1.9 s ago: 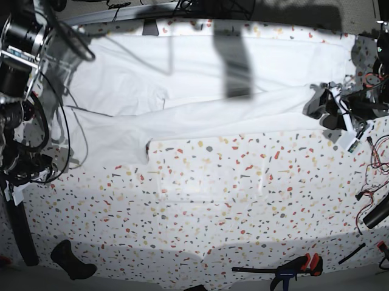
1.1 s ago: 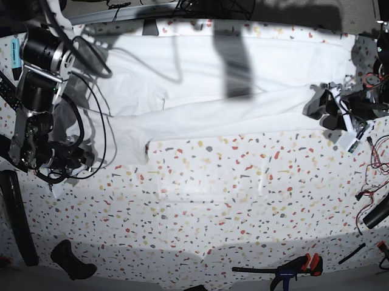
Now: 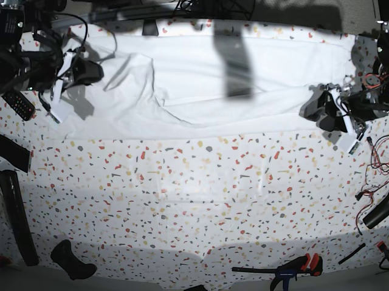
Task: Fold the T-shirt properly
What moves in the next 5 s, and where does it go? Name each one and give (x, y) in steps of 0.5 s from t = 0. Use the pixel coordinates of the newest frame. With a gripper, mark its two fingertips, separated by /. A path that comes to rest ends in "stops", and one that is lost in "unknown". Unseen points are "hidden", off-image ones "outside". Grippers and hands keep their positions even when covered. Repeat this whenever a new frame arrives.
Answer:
white T-shirt: (191, 85) (188, 79) (188, 79) (188, 79) (188, 79) (188, 78) (188, 76) (187, 70) stops
robot's left gripper: (316, 126)/(303, 115) (325, 132)/(311, 121) (321, 124)/(307, 113) (307, 113)/(293, 103) (295, 107)/(289, 102) (285, 92)/(284, 91) (297, 76)/(296, 75) (307, 59)/(307, 58) (310, 66)/(309, 65) stops
robot's right gripper: (100, 88)/(100, 89) (76, 67)/(75, 68) (76, 67)/(75, 68) (76, 67)/(76, 68) (76, 67)/(76, 68) (76, 67)/(76, 68) (66, 68)/(66, 69) (60, 69)/(60, 70) (61, 73)/(60, 74) (67, 78)/(63, 82) (49, 84)/(41, 91)

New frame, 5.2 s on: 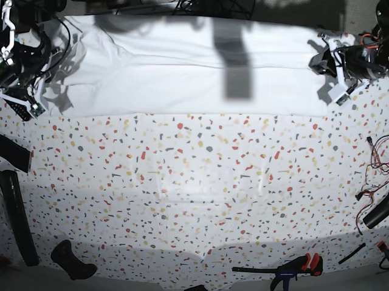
white T-shirt: (187, 68) (187, 68) (187, 67) (189, 70) (195, 84) (205, 98) (216, 109) stops
robot's left gripper: (310, 66)/(309, 65) (311, 79)/(304, 72) (289, 84)/(281, 77) (290, 85)/(282, 80) (295, 103)/(288, 100) (305, 130)/(299, 128) (328, 144)/(321, 141) (346, 155)/(334, 151) (365, 115)/(352, 111) (356, 111)/(340, 108) (354, 107)/(338, 104)
robot's right gripper: (48, 87)/(40, 94) (40, 133)/(31, 138) (73, 101)/(65, 106) (79, 88)/(71, 92) (107, 95)/(100, 99) (123, 115)/(116, 119) (145, 117)/(138, 121) (147, 117)/(134, 124) stops

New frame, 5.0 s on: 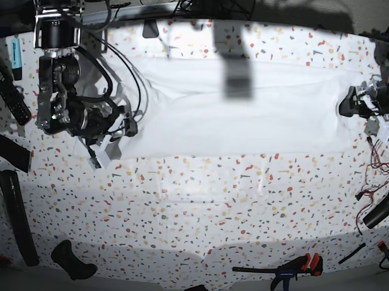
white T-shirt: (217, 109) (219, 105) (215, 102) (211, 101) (210, 101) (210, 100) (209, 101) (200, 103) (185, 101) (179, 101) (174, 101)
robot's left gripper: (354, 107)/(338, 104) (373, 115)/(359, 114) (369, 113)/(357, 117) (366, 106)/(355, 110) (356, 104)/(347, 109) (351, 102)/(346, 104) (347, 106)/(346, 106) (332, 124)/(331, 123) (271, 118)/(269, 117) (246, 117)/(245, 116) (225, 108)/(224, 108)
robot's right gripper: (146, 118)/(133, 126) (147, 118)/(134, 126) (142, 134)/(128, 143) (89, 150)/(74, 156) (68, 154)/(53, 159) stops

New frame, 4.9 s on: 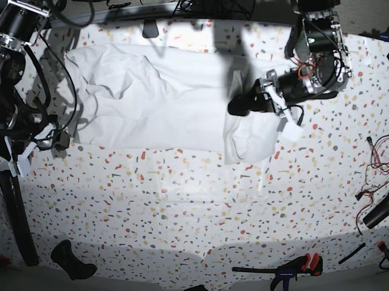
white T-shirt: (174, 101) (174, 100) (174, 100) (174, 100) (175, 100) (177, 101) (184, 104) (192, 107) (201, 111) (218, 115) (218, 115)
robot's left gripper: (231, 110)/(229, 110) (207, 107)/(196, 98) (209, 113)/(197, 106) (244, 125)/(226, 117) (251, 126)/(234, 117) (251, 126)/(234, 117) (251, 126)/(234, 117) (249, 125)/(232, 117) (225, 118)/(208, 107) (206, 112)/(190, 98) (217, 128)/(199, 110)
robot's right gripper: (68, 154)/(53, 159) (68, 154)/(53, 159) (62, 145)/(42, 152) (71, 120)/(52, 127) (78, 111)/(64, 111) (102, 104)/(91, 104) (98, 98)/(96, 98) (100, 132)/(99, 132) (166, 138)/(165, 139) (229, 143)/(228, 144) (227, 152)/(226, 154)

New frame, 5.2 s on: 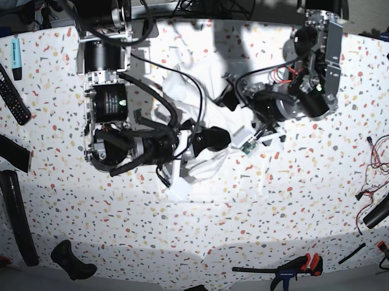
white T-shirt: (218, 115) (218, 115) (229, 117) (231, 121) (233, 121) (239, 119) (244, 118) (249, 117) stops
robot's left gripper: (225, 130)/(208, 111) (285, 132)/(267, 115) (298, 106)/(278, 92) (286, 106)/(266, 93) (283, 106)/(263, 93) (283, 106)/(263, 93) (289, 112)/(270, 98) (314, 120)/(296, 105) (333, 133)/(315, 117) (373, 154)/(352, 143) (368, 166)/(346, 155)
robot's right gripper: (228, 153)/(227, 154) (228, 152)/(227, 154) (252, 154)/(251, 156) (262, 162)/(260, 163) (273, 143)/(271, 144) (284, 128)/(282, 131) (297, 118)/(291, 127) (298, 121)/(293, 130) (300, 124)/(294, 133) (316, 145)/(310, 153) (285, 217)/(278, 226)

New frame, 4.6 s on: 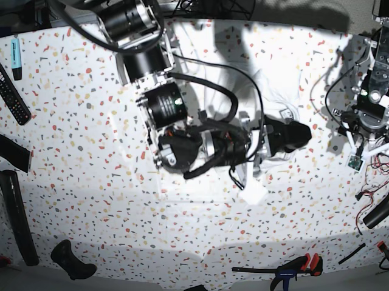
white T-shirt: (250, 117) (250, 117) (250, 117) (250, 117) (253, 118) (258, 120) (266, 122) (266, 122) (266, 122) (267, 121) (268, 117)
robot's left gripper: (373, 154)/(352, 144) (357, 179)/(334, 167) (267, 184)/(245, 155) (234, 145)/(212, 120) (257, 132)/(237, 114) (303, 141)/(286, 122) (332, 153)/(315, 136) (320, 201)/(296, 184) (261, 187)/(233, 171) (268, 162)/(245, 153) (271, 141)/(249, 137)
robot's right gripper: (318, 148)/(313, 156) (262, 223)/(255, 231) (127, 214)/(120, 217) (101, 210)/(94, 213) stops

